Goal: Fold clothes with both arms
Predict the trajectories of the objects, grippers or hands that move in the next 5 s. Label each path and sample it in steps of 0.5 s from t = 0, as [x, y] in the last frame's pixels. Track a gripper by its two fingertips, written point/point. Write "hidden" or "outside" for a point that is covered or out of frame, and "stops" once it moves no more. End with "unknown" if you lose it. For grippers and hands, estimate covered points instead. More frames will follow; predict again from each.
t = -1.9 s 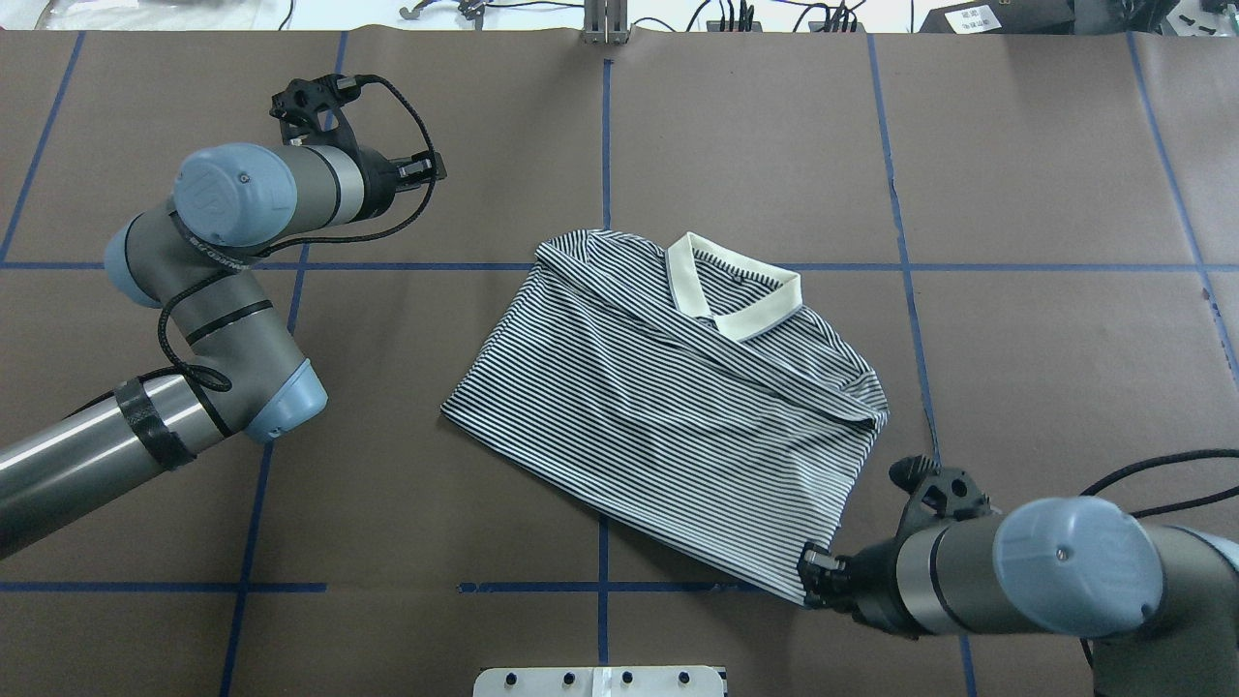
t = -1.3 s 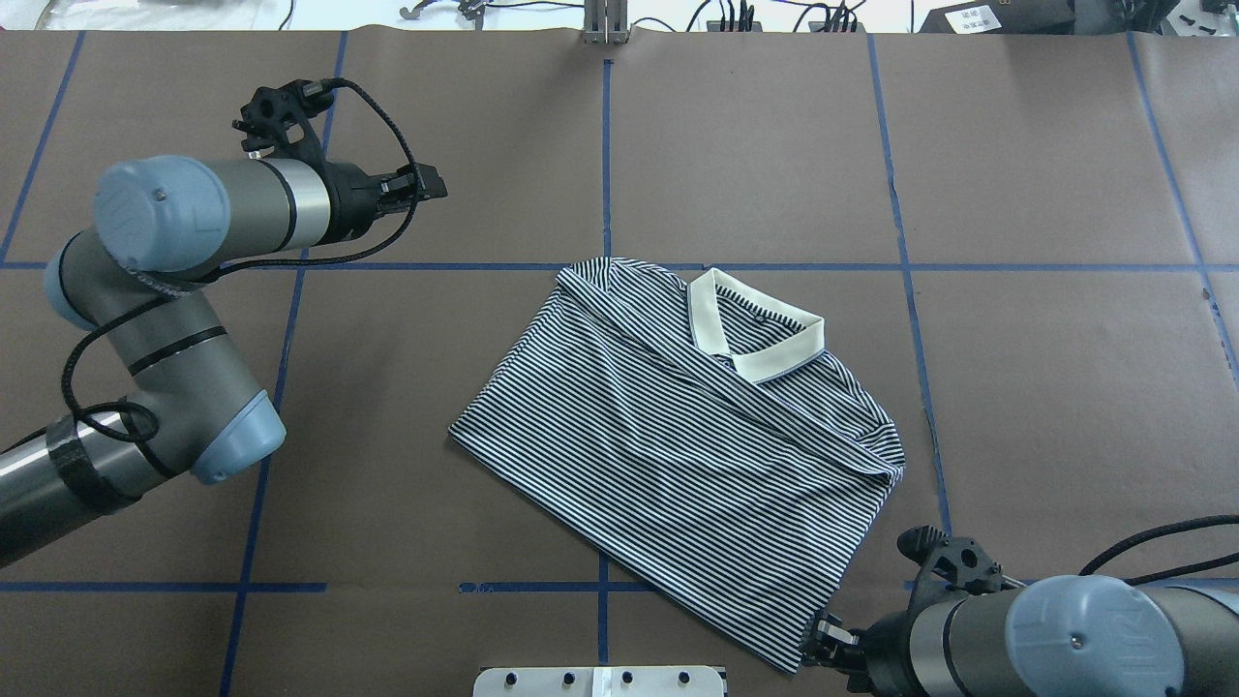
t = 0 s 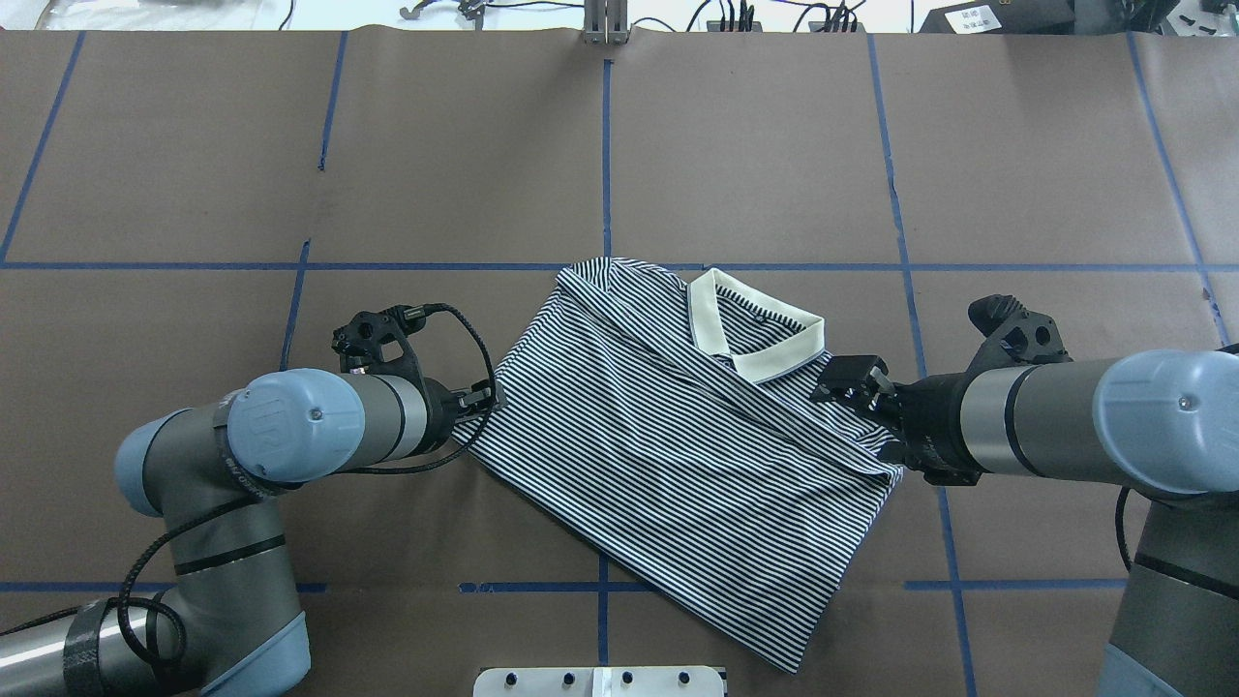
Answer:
striped polo shirt: [687, 447] [687, 447] [687, 447] [681, 444] [636, 423] [592, 388] [558, 343] stops
robot's left gripper: [452, 418]/[498, 401] [448, 424]/[491, 409] [447, 425]/[483, 412] [459, 417]/[461, 416] [425, 369]/[426, 368] [409, 232]/[410, 232] [438, 159]/[439, 159] [414, 136]/[432, 133] [349, 155]/[385, 147] [333, 161]/[369, 153] [329, 165]/[365, 157]
robot's right gripper: [817, 394]/[877, 449] [818, 394]/[878, 448] [817, 394]/[877, 448] [815, 394]/[875, 448] [802, 389]/[862, 443] [802, 383]/[861, 437] [808, 369]/[866, 425] [772, 353]/[830, 409] [660, 378]/[729, 423] [616, 449]/[694, 465] [600, 474]/[677, 471]

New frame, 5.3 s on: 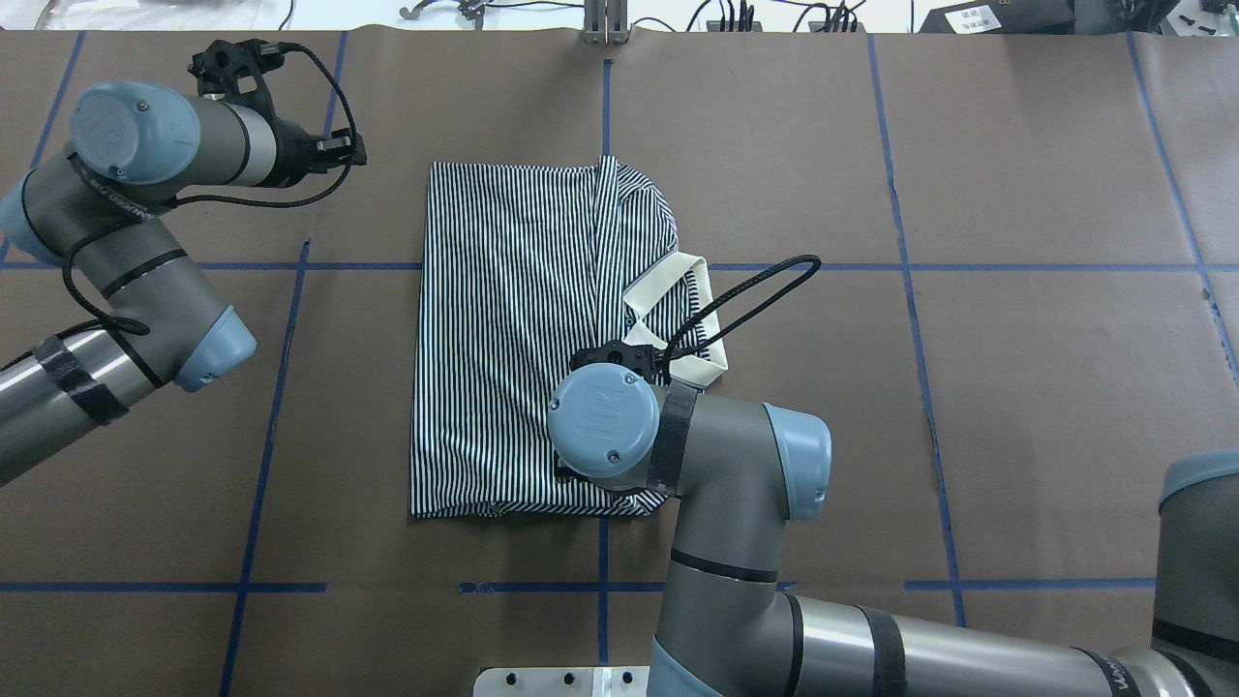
robot's right gripper: [594, 475]/[669, 470] [600, 480]/[673, 473] [634, 487]/[707, 477] [694, 488]/[768, 473] [659, 461]/[734, 446] [600, 438]/[673, 425] [599, 429]/[670, 416] [613, 421]/[684, 407] [654, 408]/[723, 392] [690, 392]/[759, 374] [636, 359]/[707, 342]

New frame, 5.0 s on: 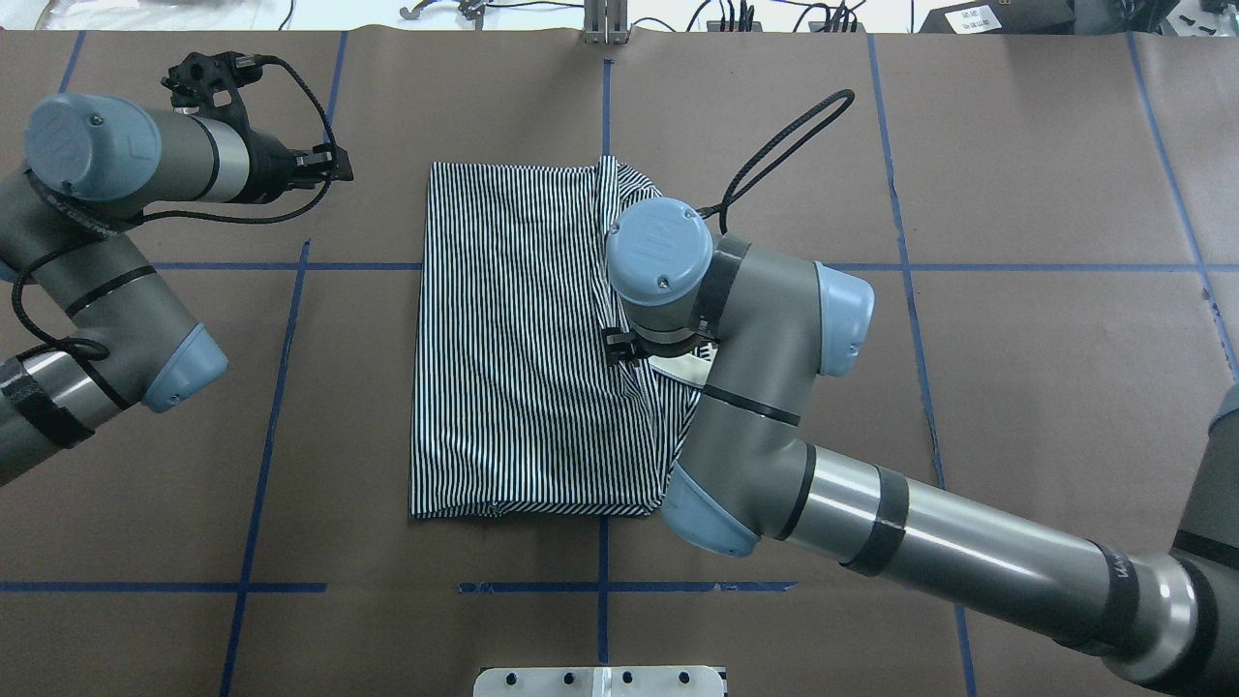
robot's left gripper: [315, 181]/[351, 173] [314, 182]/[350, 174] [311, 183]/[347, 175] [311, 183]/[347, 175] [311, 183]/[347, 175] [316, 182]/[352, 174] [327, 197]/[363, 188] [330, 204]/[368, 194] [331, 202]/[369, 192] [324, 205]/[363, 195] [320, 208]/[359, 197]
robot's right gripper: [636, 359]/[707, 342] [598, 344]/[666, 329] [600, 342]/[667, 328] [663, 324]/[728, 307] [706, 281]/[772, 263] [687, 281]/[757, 272] [648, 377]/[719, 395] [666, 416]/[713, 453] [664, 444]/[707, 479] [672, 444]/[708, 474] [679, 445]/[709, 471]

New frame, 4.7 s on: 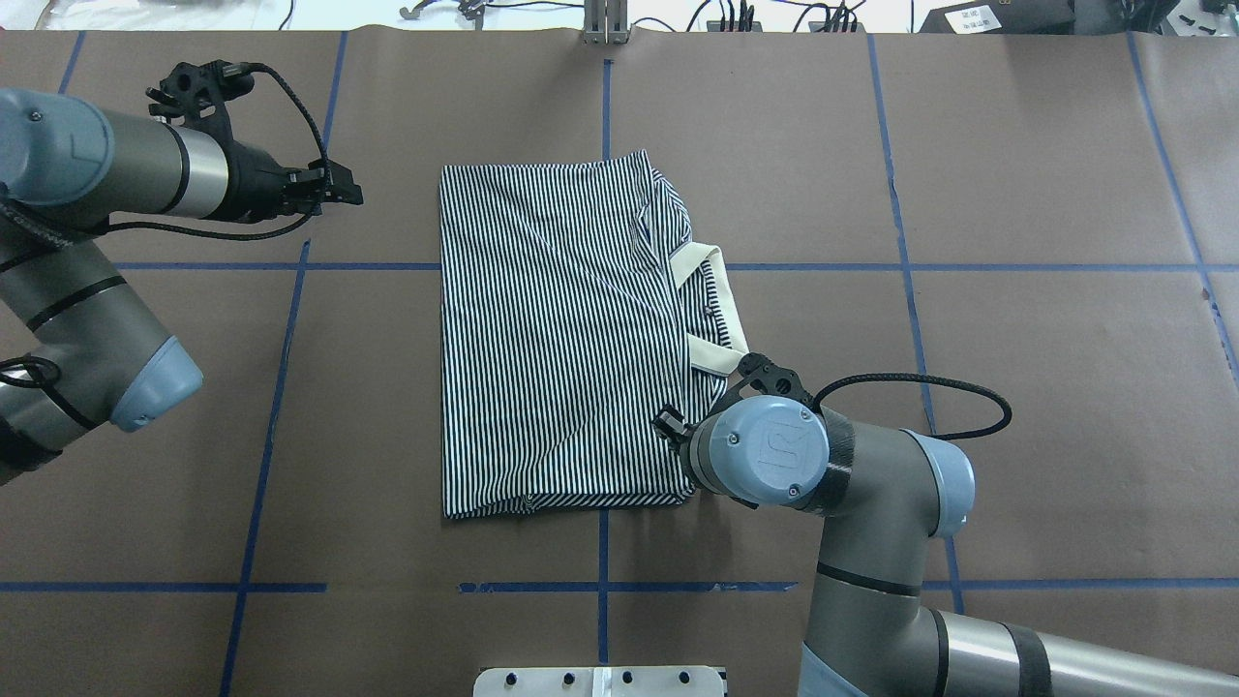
striped polo shirt: [577, 335] [577, 335] [577, 335] [577, 336] [579, 338] [580, 340] [581, 341] [581, 341] [585, 347] [597, 368] [610, 389]
robot's left gripper: [323, 206]/[361, 196] [320, 208]/[358, 198] [323, 207]/[361, 196] [395, 317]/[431, 298] [433, 452]/[471, 432] [436, 502]/[474, 483] [436, 518]/[473, 501] [441, 520]/[469, 507] [456, 514]/[457, 513] [459, 513]/[460, 512] [449, 520]/[450, 520]
robot's right gripper: [677, 445]/[709, 472] [681, 447]/[707, 469] [687, 457]/[689, 459] [690, 458]/[693, 460] [691, 462]/[694, 463] [692, 462]/[694, 464] [692, 462]/[694, 464] [691, 462]/[694, 464] [691, 462]/[694, 464] [700, 465]/[702, 467] [728, 501]/[731, 503]

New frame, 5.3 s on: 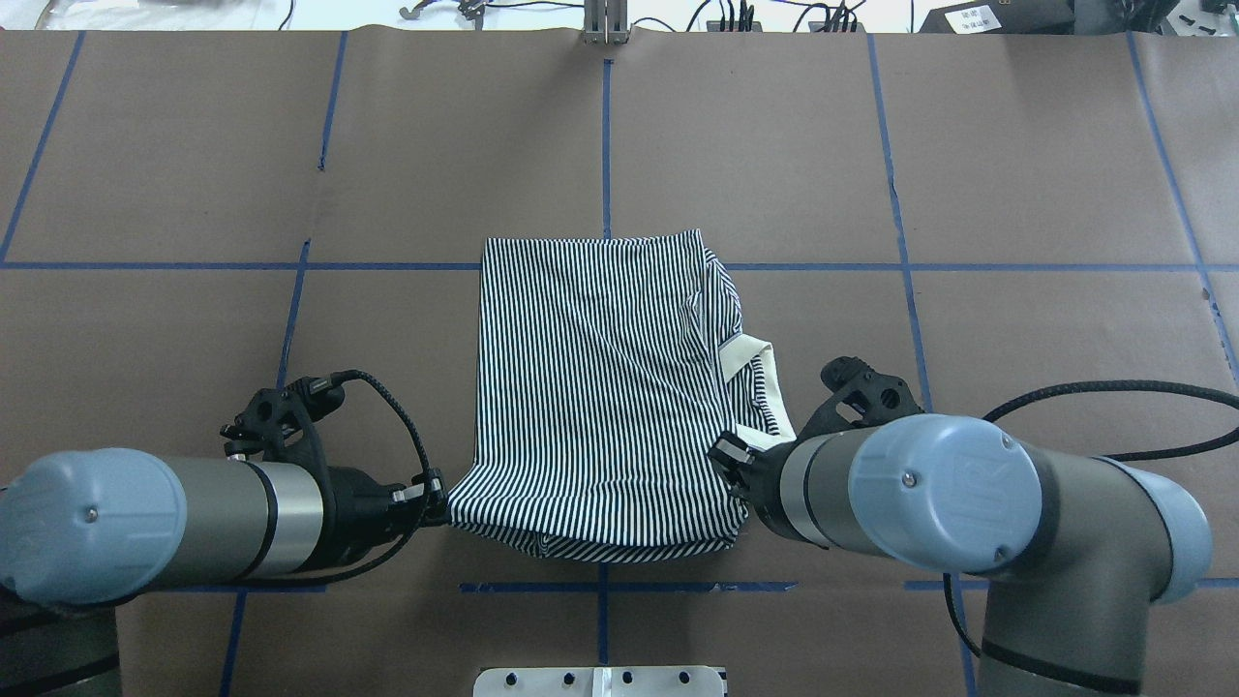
striped polo shirt: [618, 401] [615, 360] [614, 329] stops
robot's left gripper: [449, 503]/[450, 503] [456, 330]/[457, 329] [462, 269]/[463, 268] [462, 208]/[479, 202] [469, 198]/[494, 187] [445, 223]/[462, 215] [437, 226]/[455, 218] stops
robot's right gripper: [735, 481]/[738, 484] [715, 336]/[718, 338] [690, 250]/[701, 258] [685, 178]/[728, 211] [673, 174]/[727, 216] [637, 231]/[682, 277] [656, 272]/[698, 320] [663, 290]/[700, 335] [669, 281]/[703, 325] [668, 279]/[700, 322] [670, 286]/[691, 313]

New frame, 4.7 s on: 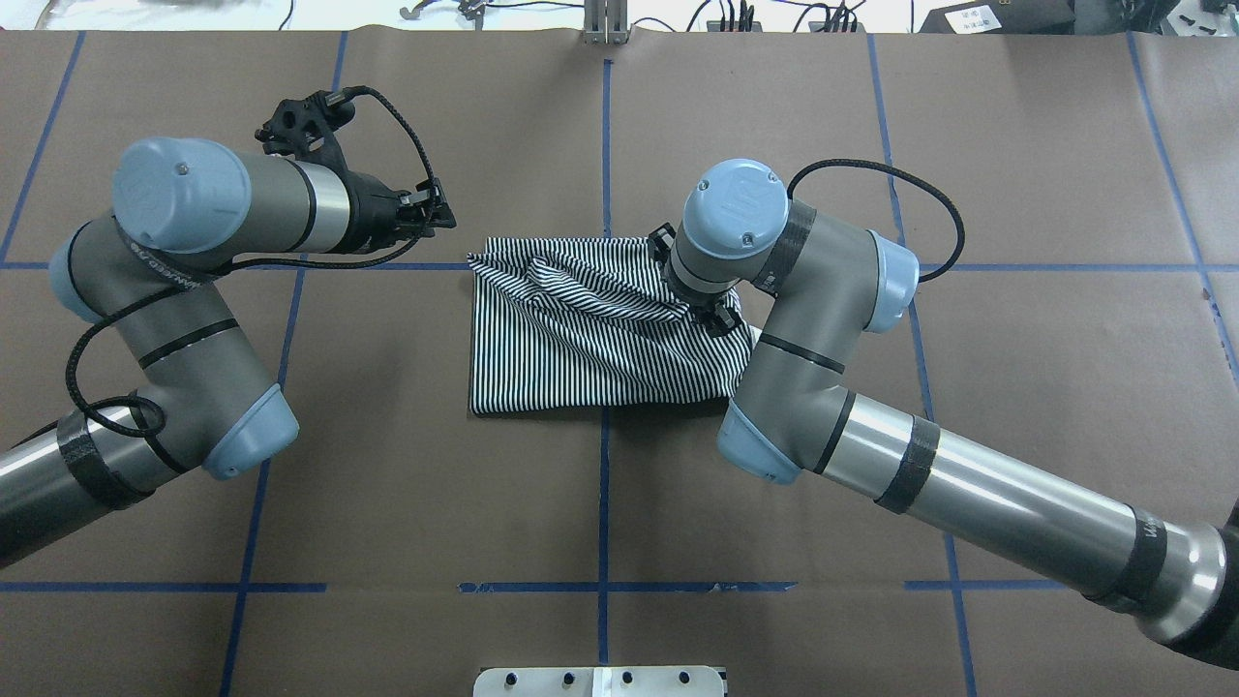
robot's left gripper: [434, 226]/[453, 217] [430, 229]/[449, 220] [430, 229]/[449, 220] [430, 229]/[449, 220] [437, 233]/[456, 224] [526, 282]/[527, 282] [573, 314]/[573, 314] [577, 310]/[577, 310] [578, 253]/[579, 253] [562, 169]/[563, 169] [529, 145]/[530, 145]
robot's right gripper: [667, 280]/[697, 320] [677, 293]/[681, 297] [686, 253]/[687, 255] [695, 229]/[697, 230] [701, 198]/[727, 224] [759, 126]/[813, 170] [802, 131]/[859, 173] [810, 145]/[869, 186] [815, 150]/[874, 191] [821, 154]/[879, 196] [833, 155]/[894, 193]

